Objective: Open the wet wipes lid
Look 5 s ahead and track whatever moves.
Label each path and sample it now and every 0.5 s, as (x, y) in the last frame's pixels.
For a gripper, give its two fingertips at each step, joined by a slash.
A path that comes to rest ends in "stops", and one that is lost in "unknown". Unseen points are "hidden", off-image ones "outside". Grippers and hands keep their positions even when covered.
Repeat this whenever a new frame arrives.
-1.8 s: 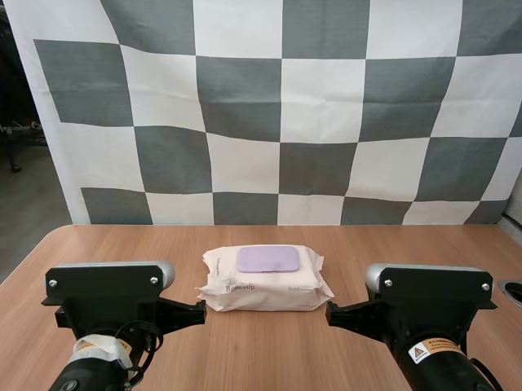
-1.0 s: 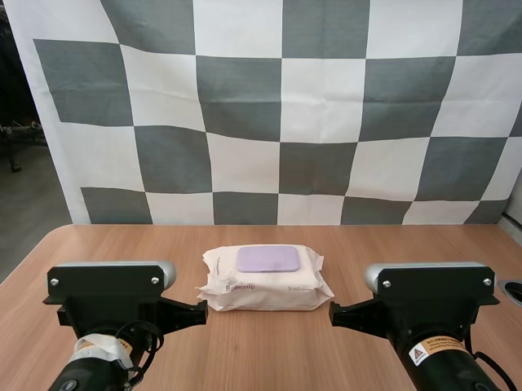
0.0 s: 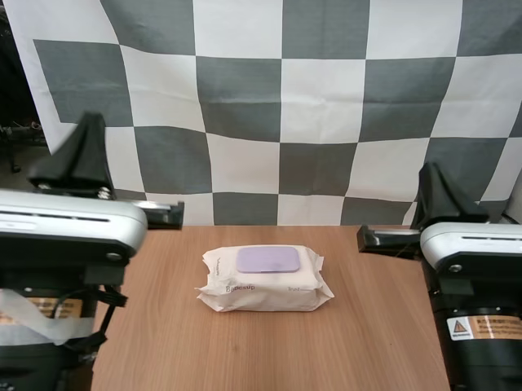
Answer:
robot's left gripper: (93, 123)/(93, 123) (101, 86)/(101, 86) (151, 201)/(151, 201) (202, 239)/(202, 239) (223, 259)/(223, 259) (190, 276)/(190, 276) (188, 274)/(204, 284) (192, 283)/(214, 294) (204, 287)/(223, 297) (216, 287)/(234, 302) (212, 276)/(230, 290)
robot's right gripper: (433, 168)/(433, 168) (415, 62)/(415, 62) (399, 165)/(399, 165) (357, 229)/(357, 229) (337, 238)/(337, 238) (329, 250)/(329, 250) (295, 263)/(300, 249) (279, 281)/(286, 261) (271, 280)/(277, 261) stops

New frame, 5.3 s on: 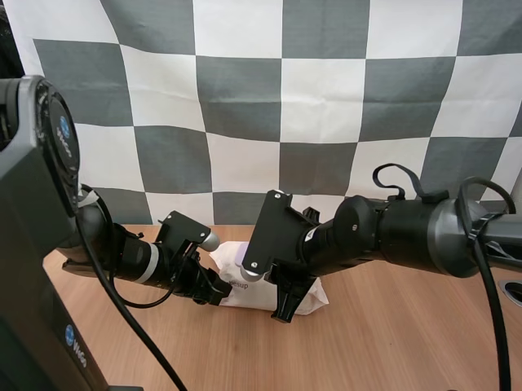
purple wipes lid: (266, 258) (266, 260) (265, 260) (264, 260) (263, 260) (262, 259) (260, 259) (259, 259) (259, 260) (258, 258) (256, 253)
robot's left gripper: (214, 280)/(231, 293) (228, 301)/(228, 301) (233, 309)/(233, 309) (233, 308)/(233, 308) (233, 308)/(233, 308) (232, 309)/(232, 309) stops
robot's right gripper: (271, 280)/(277, 261) (272, 274)/(278, 256) (277, 284)/(280, 265) (276, 280)/(278, 263) (277, 273)/(277, 268) (277, 271)/(277, 269) (265, 278)/(267, 260) (269, 276)/(271, 259) (271, 279)/(272, 261) (270, 271)/(271, 254) (269, 259)/(269, 258)

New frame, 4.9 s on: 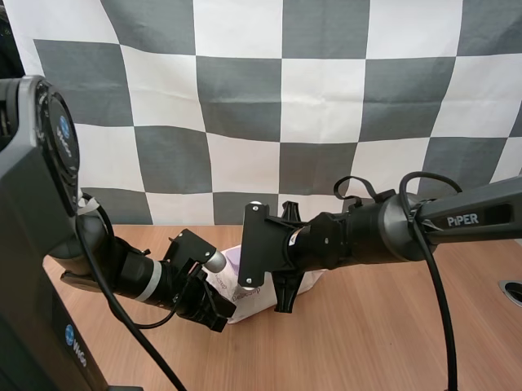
purple wipes lid: (257, 255) (255, 246) (257, 254) (257, 252) (258, 253) (257, 251) (254, 241) (247, 230) (249, 227) (254, 226) (259, 226)
robot's left gripper: (233, 313)/(233, 313) (234, 313)/(234, 313) (233, 316)/(233, 316) (227, 315)/(227, 315) (232, 315)/(232, 315) (232, 315)/(232, 315) (232, 315)/(232, 315) (232, 315)/(232, 315) (232, 315)/(232, 315) (206, 284)/(224, 304) (181, 237)/(181, 238)
robot's right gripper: (270, 262)/(270, 260) (267, 234)/(267, 234) (258, 221)/(258, 221) (284, 208)/(284, 208) (297, 293)/(297, 293) (284, 268)/(284, 268) (277, 239)/(277, 239) (266, 224)/(266, 223) (264, 226)/(264, 226) (257, 226)/(267, 207) (297, 166)/(298, 166)

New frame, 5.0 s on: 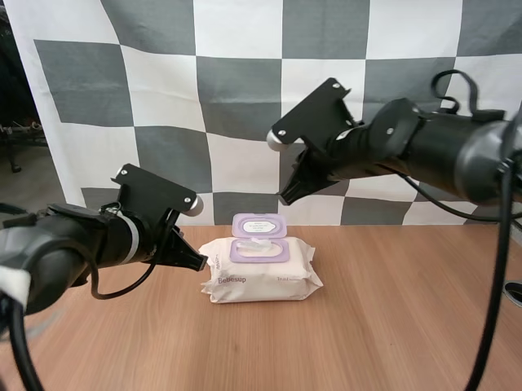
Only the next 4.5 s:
robot's left gripper: (181, 237)/(181, 238) (157, 224)/(157, 224) (106, 223)/(106, 223) (137, 227)/(138, 227) (170, 247)/(170, 247) (171, 277)/(171, 278) (161, 277)/(161, 277) stops
robot's right gripper: (297, 166)/(298, 166) (351, 212)/(351, 212) (382, 210)/(382, 210) (395, 248)/(395, 248) (362, 277)/(362, 277) (383, 279)/(383, 279) (380, 278)/(380, 278) (392, 256)/(392, 256) (393, 260)/(393, 260) (382, 277)/(382, 277)

